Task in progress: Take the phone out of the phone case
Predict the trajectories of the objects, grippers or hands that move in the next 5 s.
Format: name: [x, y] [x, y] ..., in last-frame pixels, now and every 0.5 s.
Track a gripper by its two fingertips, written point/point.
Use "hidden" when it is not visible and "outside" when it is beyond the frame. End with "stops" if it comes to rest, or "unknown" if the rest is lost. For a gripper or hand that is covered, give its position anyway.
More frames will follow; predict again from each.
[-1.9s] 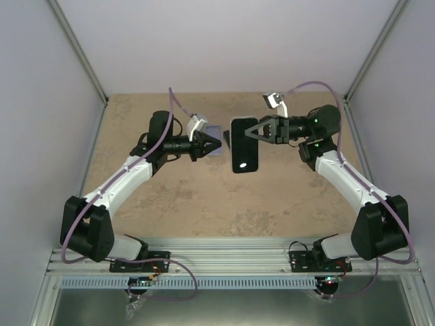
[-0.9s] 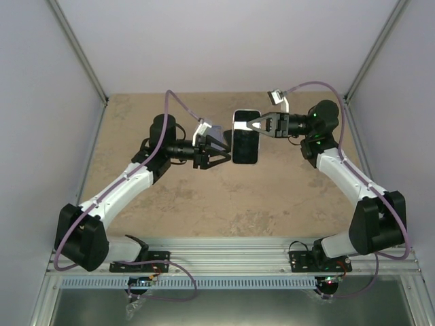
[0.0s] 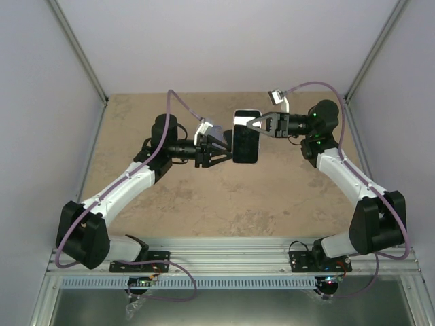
black phone: [246, 137] [247, 134] [244, 135] [240, 136] [233, 134] [223, 126] [219, 121] [216, 122] [214, 124] [214, 124] [213, 120]
clear phone case with white ring: [246, 137] [247, 134] [244, 135] [240, 136] [233, 134] [223, 127] [219, 122] [216, 123] [213, 124] stops
robot's left gripper: [232, 150]/[232, 156] [233, 149]/[234, 152] [231, 146]/[232, 148] [233, 145]/[233, 147] [230, 143]/[230, 144] [219, 135]/[220, 134] [213, 132]/[214, 130] stops
robot's right gripper: [248, 124]/[247, 124] [248, 122]/[247, 121] [245, 122]/[244, 122] [239, 125]/[238, 125] [233, 124]/[233, 124] [237, 115]/[246, 107] [222, 140]/[234, 123] [218, 141]/[227, 125] [217, 138]/[223, 124] [215, 131]/[216, 129] [216, 126]/[217, 124]

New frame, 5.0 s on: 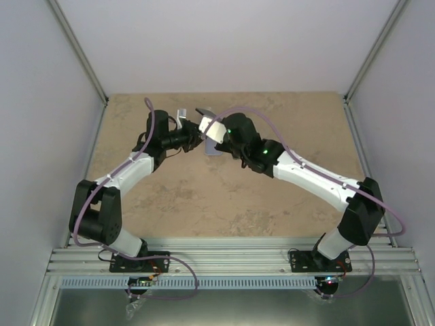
black phone: [213, 120] [211, 113] [229, 102] [260, 122] [264, 129] [258, 140] [257, 142] stops
clear phone case with white ring: [211, 125] [209, 126] [204, 129] [191, 122] [190, 124] [189, 124] [188, 125] [187, 128] [187, 132] [190, 141] [193, 140]
robot's left gripper: [211, 132]/[212, 130] [206, 134]/[207, 133] [203, 138]/[205, 136] [190, 130]/[192, 129] [188, 132]/[190, 131] [188, 132]/[189, 131] [187, 133]/[188, 132] [186, 135]/[187, 134] [185, 138]/[187, 137] [187, 144]/[189, 143] [190, 144]/[191, 143]
robot's right gripper: [216, 125]/[217, 123] [217, 116]/[218, 114] [238, 104]/[239, 102] [265, 125]/[267, 123] [267, 132]/[268, 131] [259, 142]/[260, 141] [254, 150]/[257, 144] [252, 156]/[256, 148] [247, 153]/[256, 139] [263, 132]/[275, 124] [259, 150]/[272, 147]

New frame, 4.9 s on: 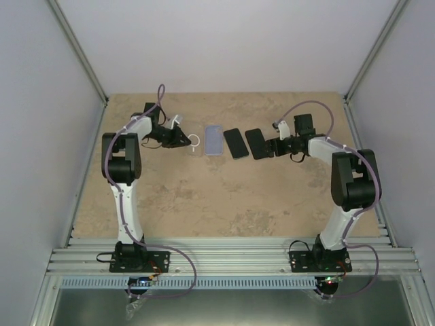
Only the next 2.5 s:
clear phone case with white ring: [193, 140] [197, 140] [203, 140] stops
lavender phone case: [213, 140] [215, 140] [221, 138] stops
robot's left gripper: [189, 144]/[191, 143] [192, 144]/[193, 143] [198, 144]/[199, 143] [200, 142]/[202, 142] [199, 142]/[203, 139] [182, 136]/[198, 133]
robot's right gripper: [260, 149]/[272, 146] [256, 154]/[268, 152] [258, 149]/[269, 148] [265, 149]/[278, 150] [262, 152]/[274, 152] [265, 141]/[278, 140]

